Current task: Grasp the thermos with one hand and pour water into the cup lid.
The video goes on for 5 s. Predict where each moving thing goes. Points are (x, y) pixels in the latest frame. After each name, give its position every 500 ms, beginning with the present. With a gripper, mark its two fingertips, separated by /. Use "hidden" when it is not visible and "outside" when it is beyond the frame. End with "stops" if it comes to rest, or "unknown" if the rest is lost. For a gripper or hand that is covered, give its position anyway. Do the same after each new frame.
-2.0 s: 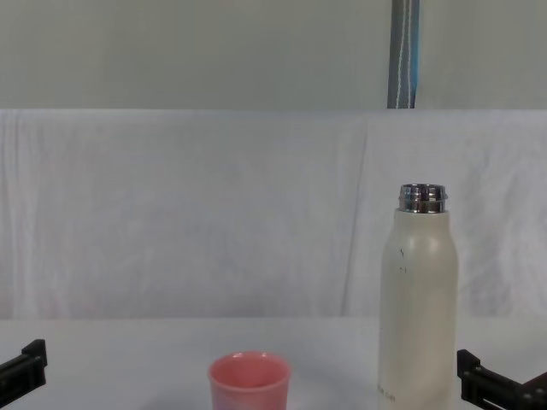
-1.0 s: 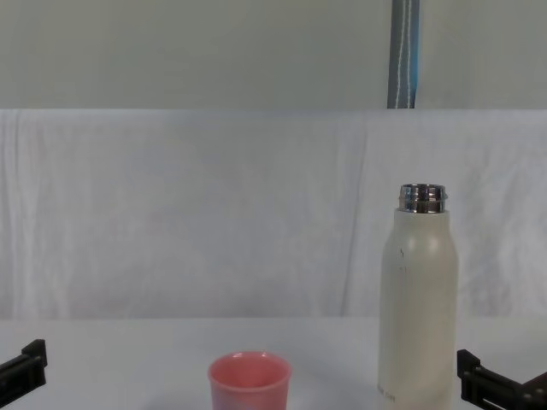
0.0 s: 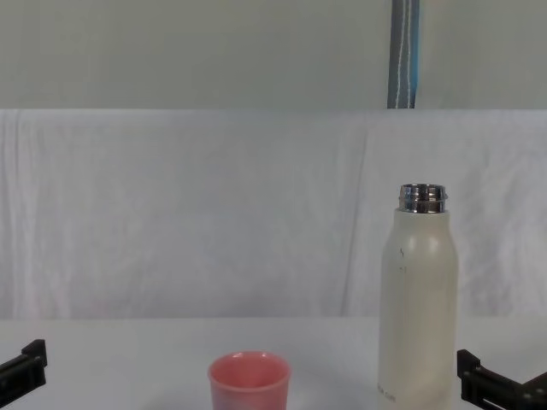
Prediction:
robot's right gripper: (459, 351)/outside (460, 318)/(543, 312) (439, 287)/(513, 280) (413, 289)/(484, 279) (396, 301)/(465, 290) (393, 297)/(461, 287) (385, 297)/(452, 287) (382, 291)/(448, 284) stops

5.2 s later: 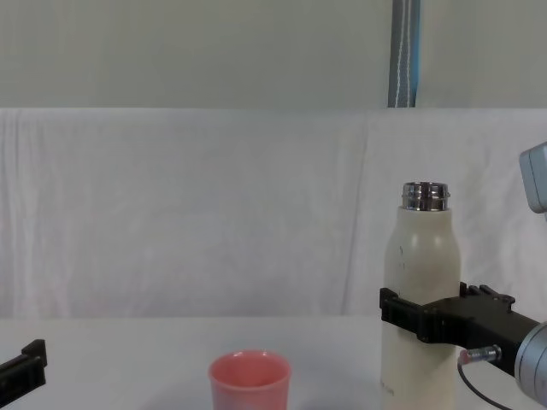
cream thermos bottle: (421, 307) (422, 295) (433, 260) (411, 265) (396, 289) (385, 306) (378, 315) (371, 314) (364, 309) (367, 304) (373, 300)
robot's right gripper: (382, 289)/(445, 284) (382, 275)/(445, 265) (391, 257)/(452, 221) (367, 276)/(418, 218) (355, 308)/(396, 240) (344, 333)/(378, 262) (342, 344)/(371, 272) (336, 346)/(361, 274) (329, 338)/(350, 266) (335, 337)/(354, 264) (342, 331)/(358, 259)

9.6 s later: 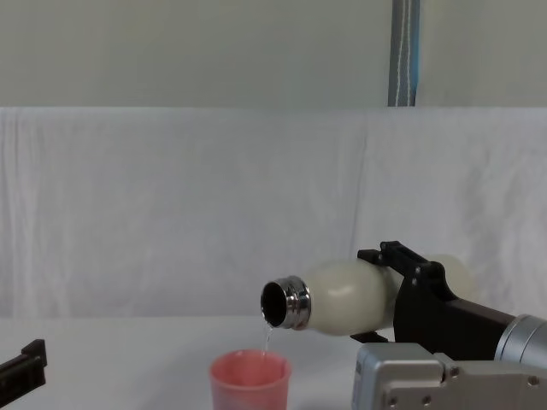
cream thermos bottle: (377, 293) (374, 296) (372, 298) (370, 301) (390, 265) (436, 255) (463, 274) (461, 281) (457, 287) (441, 293) (427, 300)
robot's right gripper: (348, 326)/(359, 254) (346, 329)/(357, 257) (346, 329)/(357, 257) (337, 330)/(355, 258) (349, 282)/(387, 216) (396, 250)/(456, 214) (426, 265)/(491, 244) (430, 267)/(497, 256) (416, 263)/(482, 258) (400, 272)/(465, 266) (384, 277)/(449, 269)

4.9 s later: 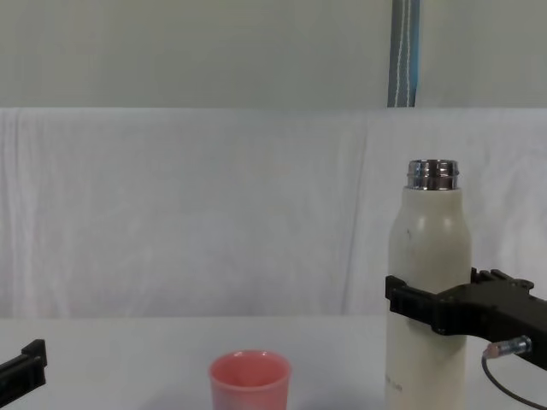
cream thermos bottle: (428, 298) (421, 305) (418, 310) (419, 312) (421, 315) stops
robot's right gripper: (388, 277)/(453, 269) (377, 283)/(440, 274) (378, 295)/(441, 286) (380, 298)/(443, 290) (378, 299)/(445, 290) (378, 299)/(445, 290) (394, 309)/(461, 299) (412, 321)/(480, 309) (458, 324)/(531, 317) (477, 320)/outside (465, 340)/(543, 328)

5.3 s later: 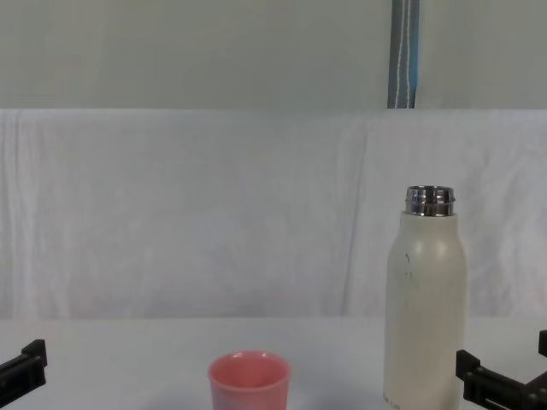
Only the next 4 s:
robot's right gripper: (458, 350)/(538, 336) (447, 354)/(526, 338) (447, 358)/(527, 342) (441, 363)/(520, 347) stops

